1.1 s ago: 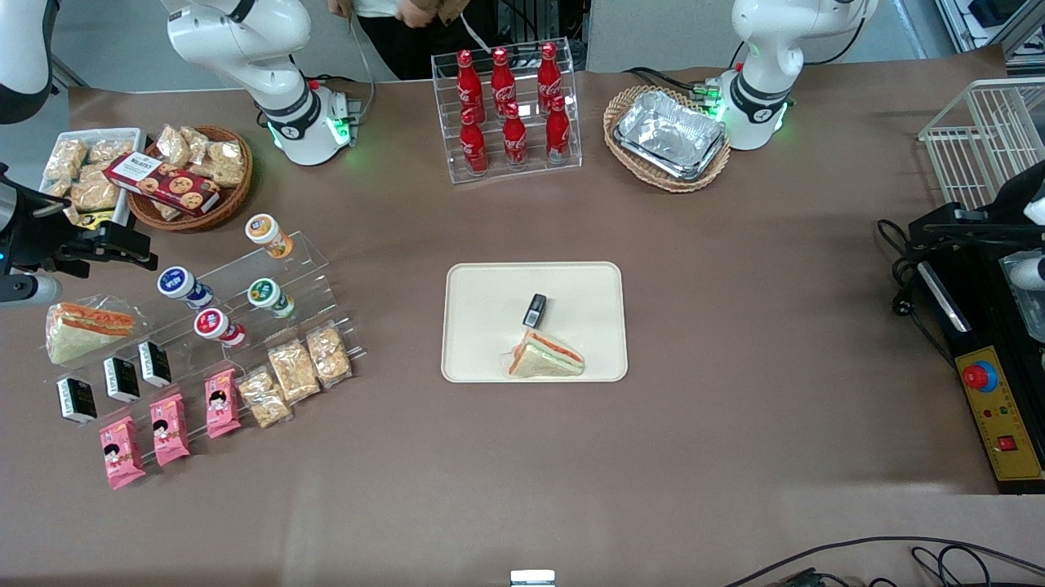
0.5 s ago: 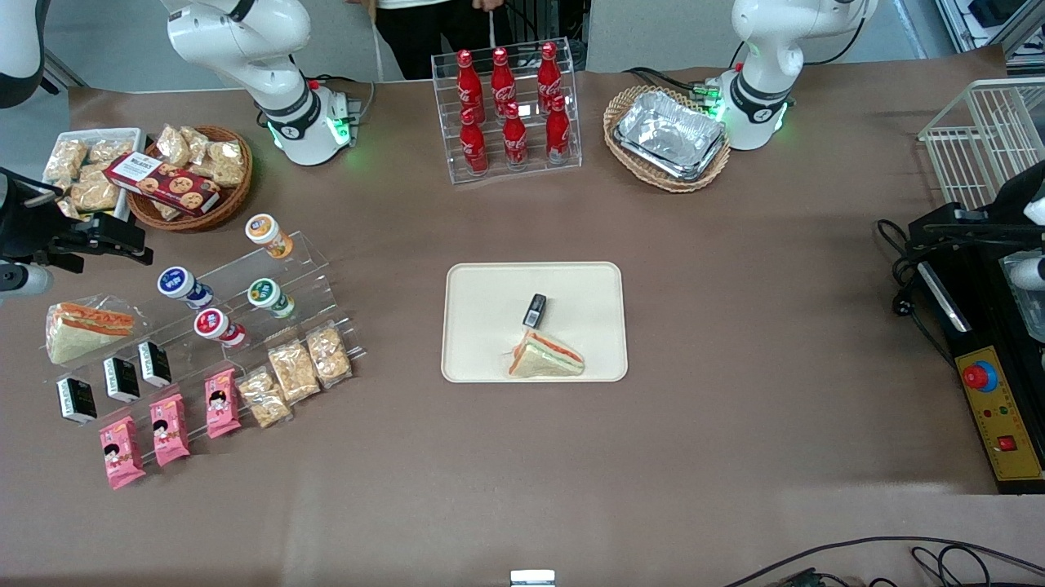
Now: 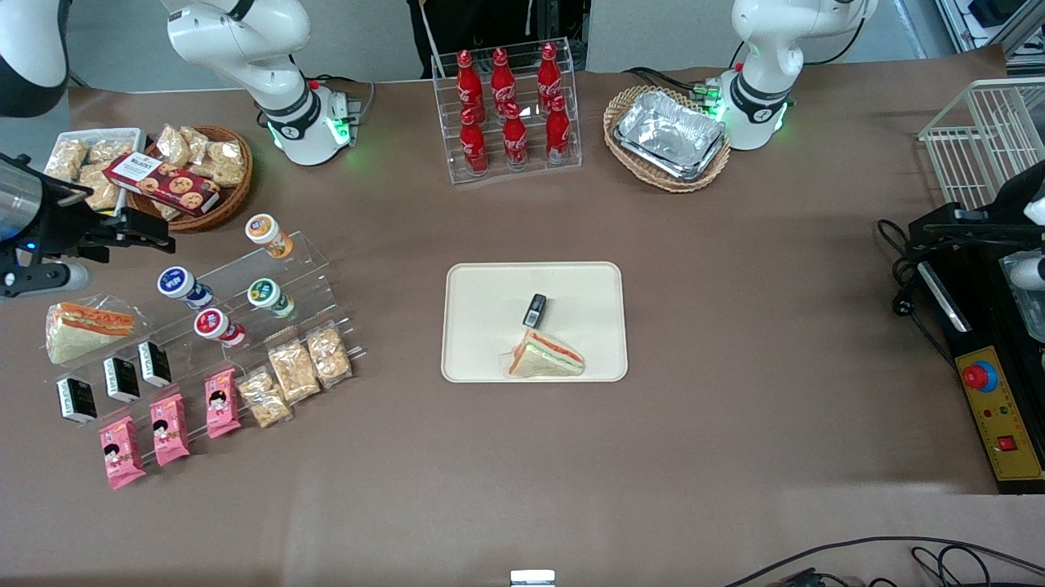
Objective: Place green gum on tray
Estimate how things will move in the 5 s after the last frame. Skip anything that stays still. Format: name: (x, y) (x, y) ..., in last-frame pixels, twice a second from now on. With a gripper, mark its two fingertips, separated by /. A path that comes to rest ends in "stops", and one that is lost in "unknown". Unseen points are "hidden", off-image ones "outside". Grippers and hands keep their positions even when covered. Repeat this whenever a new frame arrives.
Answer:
green gum bottle: (271, 298) (271, 298) (271, 298) (271, 298) (272, 299) (272, 299) (246, 287) (212, 264) (320, 244) (405, 249) (450, 276)
gripper: (113, 256)/(173, 247) (167, 270)/(221, 261) (211, 283)/(259, 275) (240, 292)/(285, 284) (250, 297)/(293, 289) (257, 298)/(285, 292) (223, 287)/(253, 280) (181, 258)/(216, 250) (274, 221)/(309, 219) (395, 241)/(427, 242) (435, 268)/(464, 270)

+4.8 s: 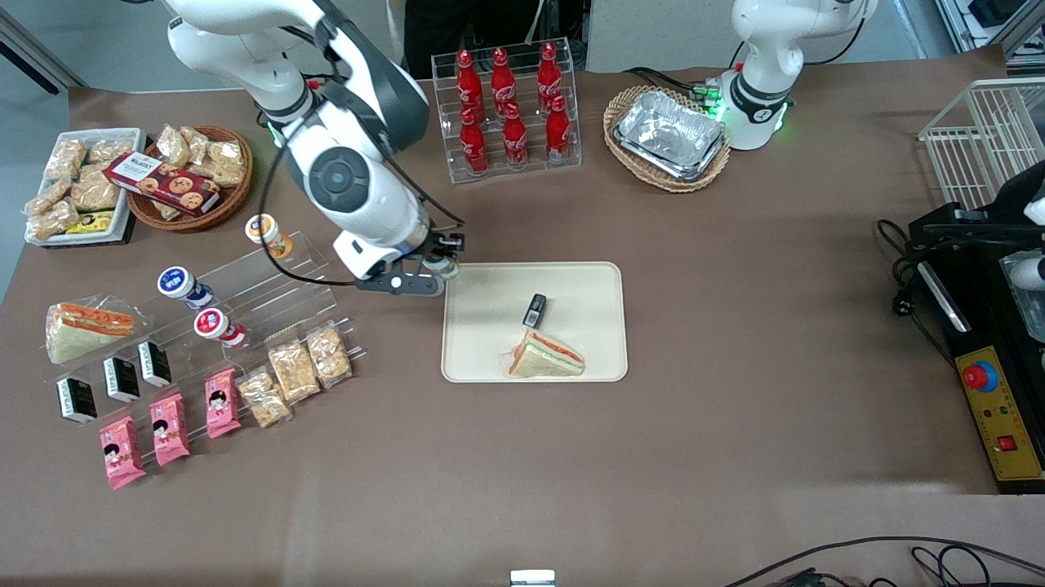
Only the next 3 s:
green gum bottle: (441, 264) (462, 290) stops
gripper: (425, 255)/(455, 256) (446, 283)/(473, 285) (458, 284)/(483, 287) (455, 285)/(487, 289) (425, 294)/(468, 300) (338, 303)/(387, 305) (239, 288)/(293, 287)

